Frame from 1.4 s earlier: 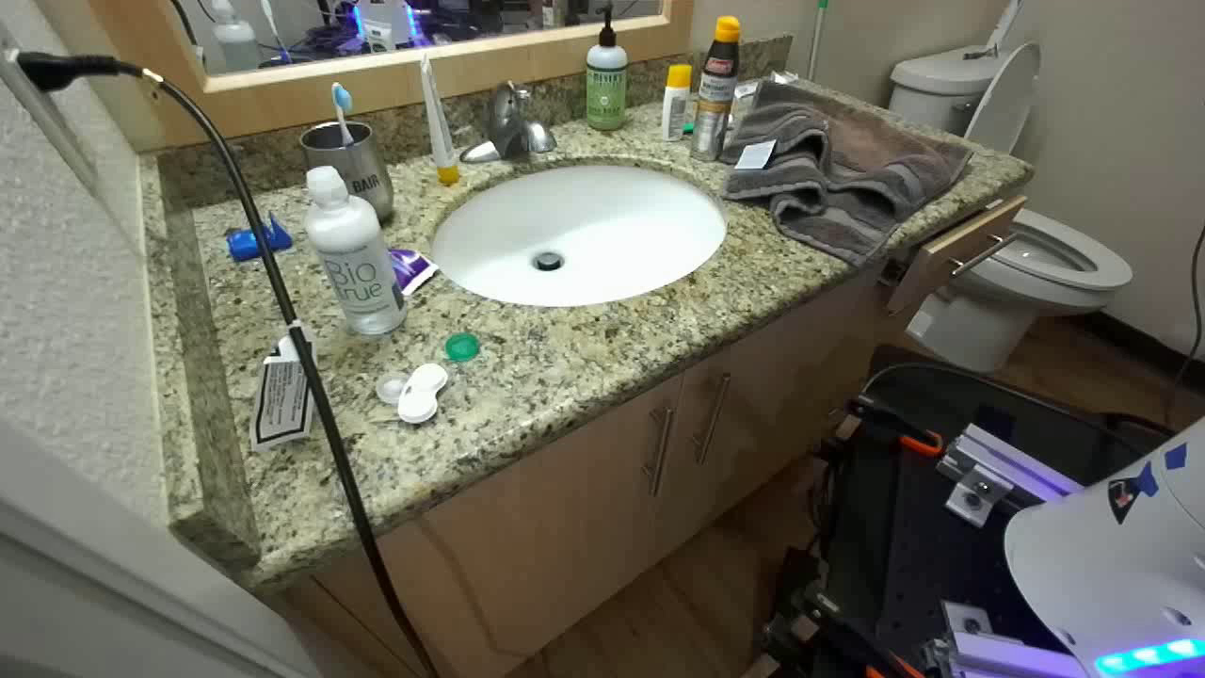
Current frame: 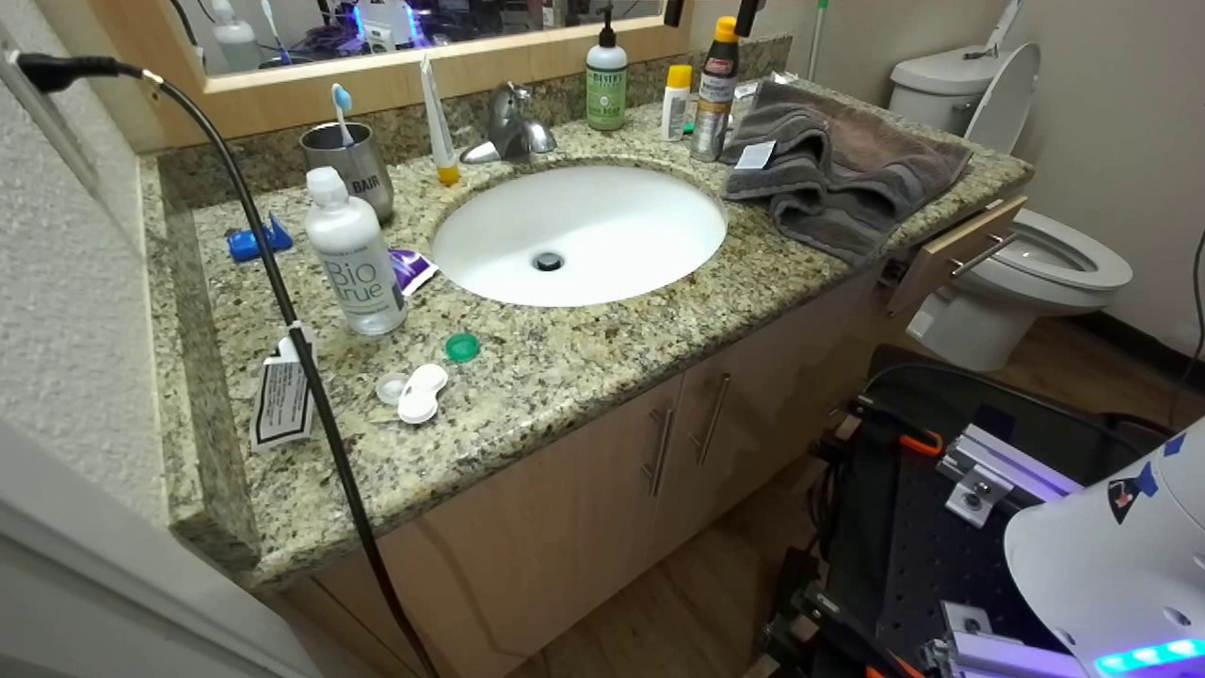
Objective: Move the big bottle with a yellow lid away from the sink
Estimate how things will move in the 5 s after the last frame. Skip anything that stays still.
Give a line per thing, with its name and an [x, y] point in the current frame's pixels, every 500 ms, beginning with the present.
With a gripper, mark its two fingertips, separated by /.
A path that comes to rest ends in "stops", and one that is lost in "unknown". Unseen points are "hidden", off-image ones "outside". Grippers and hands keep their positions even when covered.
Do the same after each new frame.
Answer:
tall spray bottle with yellow lid: [716, 90] [716, 90] [716, 90] [716, 90] [716, 90] [717, 90] [719, 91] [731, 63] [757, 9] [764, 13] [758, 29]
robot gripper: [672, 24]/[742, 34] [705, 27]/[777, 36] [723, 31]/[797, 39] [712, 28]/[777, 40] [706, 40]/[763, 51] [708, 57]/[756, 65] [711, 60]/[750, 67] [712, 60]/[747, 66] outside outside outside

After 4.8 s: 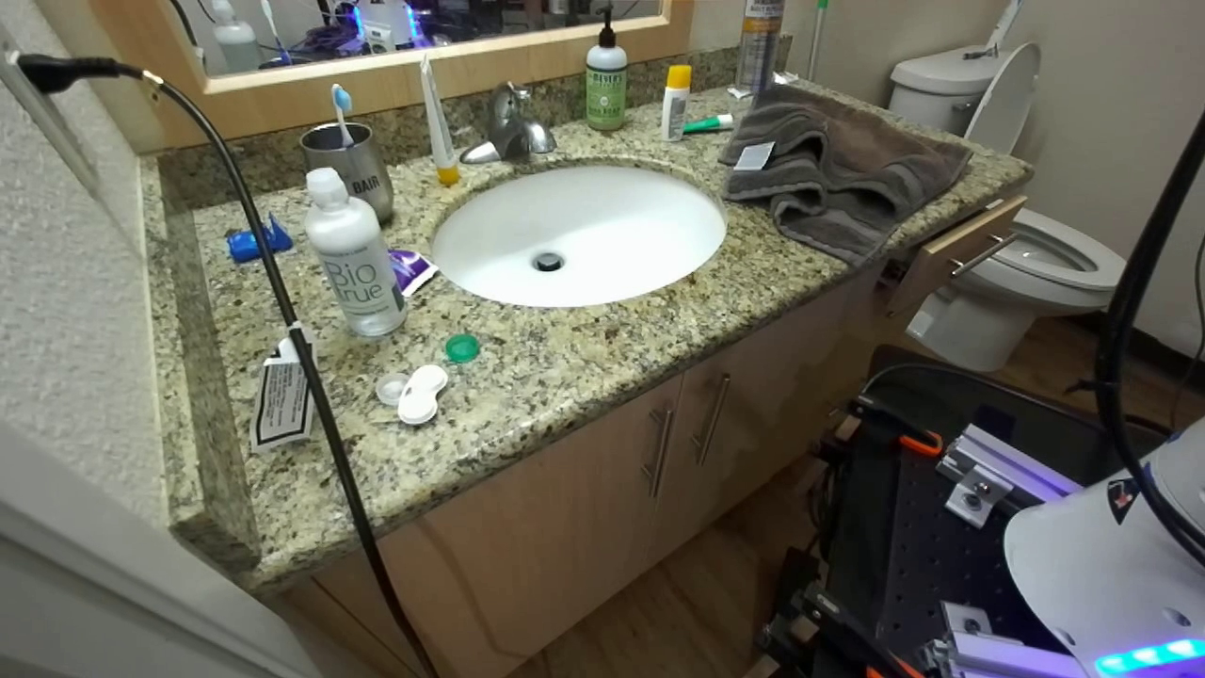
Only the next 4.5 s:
tall spray bottle with yellow lid: [763, 23] [751, 38] [743, 45] [738, 44] [723, 50] [720, 40] [725, 50] [729, 59] stops
robot gripper: outside outside [741, 16]/[756, 24] [739, 16]/[749, 26] [727, 27]/[727, 36] [730, 19]/[718, 26] [739, 29]/[721, 36] [748, 40]/[723, 44] [759, 38]/[725, 35] [770, 19]/[732, 15]

